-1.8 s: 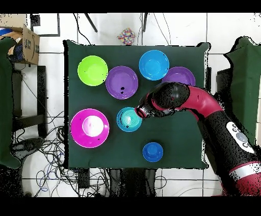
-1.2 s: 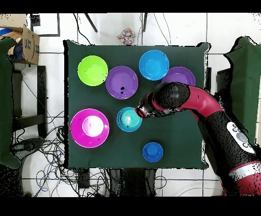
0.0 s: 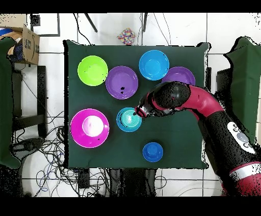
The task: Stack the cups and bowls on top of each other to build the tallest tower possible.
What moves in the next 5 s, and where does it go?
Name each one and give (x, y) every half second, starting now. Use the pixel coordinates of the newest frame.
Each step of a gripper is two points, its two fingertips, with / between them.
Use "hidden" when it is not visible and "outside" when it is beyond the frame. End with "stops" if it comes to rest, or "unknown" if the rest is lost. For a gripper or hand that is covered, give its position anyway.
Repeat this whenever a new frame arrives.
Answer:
gripper: (136, 113)/(141, 108) (136, 110)/(142, 104) (138, 100)/(144, 95) (133, 86)/(139, 80) (119, 71)/(126, 65) (106, 65)/(113, 58) (104, 59)/(112, 53) (107, 51)/(115, 45) (107, 51)/(115, 45) (105, 55)/(113, 49) (104, 61)/(112, 56)

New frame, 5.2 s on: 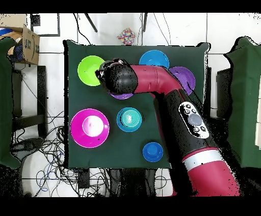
large pink bowl: (90, 128) (90, 128) (90, 128) (90, 128) (90, 128) (90, 128) (90, 128) (90, 128) (90, 128) (88, 131) (86, 134)
gripper: (105, 67)/(113, 62) (107, 81)/(115, 76) (105, 91)/(112, 86) (102, 94)/(109, 89) (97, 91)/(104, 85) (95, 91)/(101, 84) (98, 97)/(103, 90) (100, 102)/(105, 96) (104, 106)/(108, 100) (102, 113)/(106, 107) (97, 120)/(101, 114)

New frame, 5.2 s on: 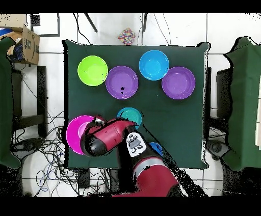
large pink bowl: (86, 135) (86, 135) (86, 135) (86, 136) (84, 137) (82, 141) (82, 141) (82, 141) (81, 142) stops
gripper: (94, 124)/(98, 117) (94, 124)/(97, 117) (90, 125)/(93, 119) (91, 124)/(95, 118) (93, 126)/(96, 120) (93, 127)/(97, 121) (93, 127)/(97, 121) (91, 133)/(95, 127) (92, 134)/(96, 128) (93, 135)/(97, 129) (94, 133)/(95, 131)

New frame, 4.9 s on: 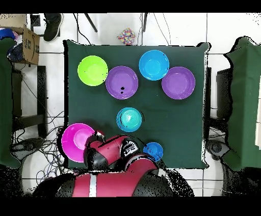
large pink bowl: (80, 143) (80, 141) (79, 137) (76, 137) (72, 135) (69, 132) (62, 124) (62, 116) (66, 110) (73, 103) (77, 100)
gripper: (94, 133)/(95, 132) (92, 131)/(93, 130) (91, 126)/(91, 126) (87, 125)/(87, 125) (84, 122)/(84, 122) (81, 116)/(81, 116) (78, 108)/(78, 108) (78, 100)/(78, 100) (82, 93)/(82, 93) (91, 90)/(91, 90) (96, 89)/(96, 89)

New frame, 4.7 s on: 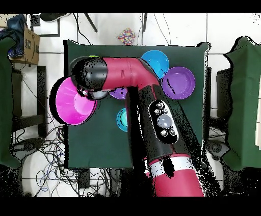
large pink bowl: (76, 101) (77, 101) (77, 103) (77, 100) (80, 98) (84, 97) (86, 97) (85, 92) (91, 88) (96, 86) (100, 83)
gripper: (94, 88)/(94, 88) (97, 91)/(97, 91) (97, 94)/(97, 94) (98, 94)/(98, 94) (100, 91)/(100, 91) (105, 91)/(105, 91) (104, 90)/(104, 90) (105, 84)/(105, 84) (109, 76)/(109, 76) (112, 73)/(112, 73) (112, 69)/(112, 69)

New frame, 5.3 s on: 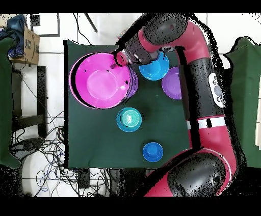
large pink bowl: (101, 81) (111, 76) (117, 73) (120, 73) (124, 73) (133, 79) (139, 88) (138, 92) (135, 95) (132, 100) (131, 102)
gripper: (114, 65)/(114, 65) (122, 59)/(122, 59) (129, 56)/(129, 56) (132, 56)/(132, 56) (137, 58)/(137, 58) (145, 62)/(145, 62) (150, 72)/(150, 72) (149, 77)/(149, 77) (145, 79)/(145, 79) (142, 83)/(142, 83) (142, 86)/(142, 86)

